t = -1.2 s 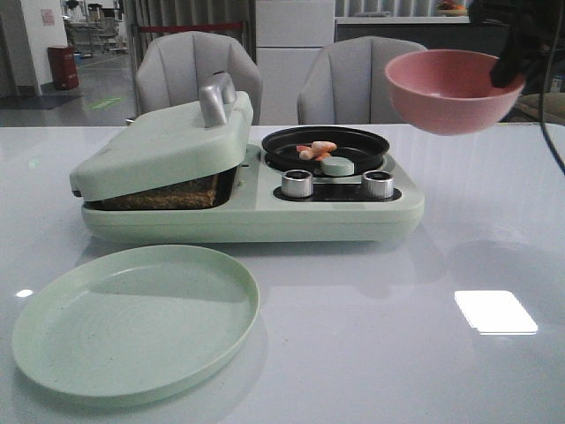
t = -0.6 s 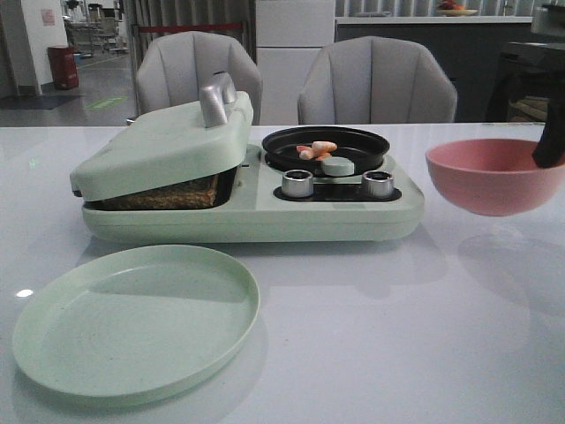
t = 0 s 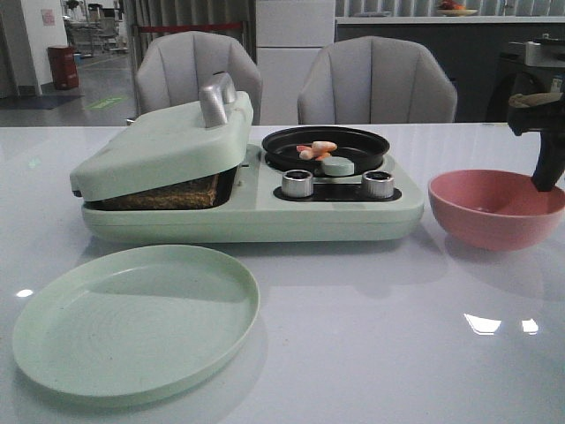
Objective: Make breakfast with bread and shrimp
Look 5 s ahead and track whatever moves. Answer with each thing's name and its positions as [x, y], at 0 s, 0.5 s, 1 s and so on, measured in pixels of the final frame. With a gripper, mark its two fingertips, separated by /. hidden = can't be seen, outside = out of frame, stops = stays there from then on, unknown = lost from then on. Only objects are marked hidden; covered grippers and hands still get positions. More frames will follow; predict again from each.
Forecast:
robot's right gripper: [548, 182]/outside outside outside outside stops

